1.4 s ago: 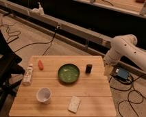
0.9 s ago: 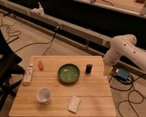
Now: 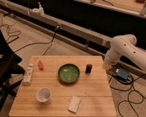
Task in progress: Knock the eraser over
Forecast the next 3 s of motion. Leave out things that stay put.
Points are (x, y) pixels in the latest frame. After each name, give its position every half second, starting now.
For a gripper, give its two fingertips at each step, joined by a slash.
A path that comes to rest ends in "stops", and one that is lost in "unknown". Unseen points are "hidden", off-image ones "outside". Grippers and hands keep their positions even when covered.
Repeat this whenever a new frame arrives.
black eraser: (89, 69) (89, 69) (89, 69) (89, 69) (89, 69) (87, 68) (85, 69)
robot's right gripper: (105, 68)/(105, 67) (100, 67)/(100, 66) (97, 68)/(97, 67) (99, 68)/(99, 67) (95, 68)/(95, 67) (91, 67)/(91, 67) (84, 64)/(84, 63)

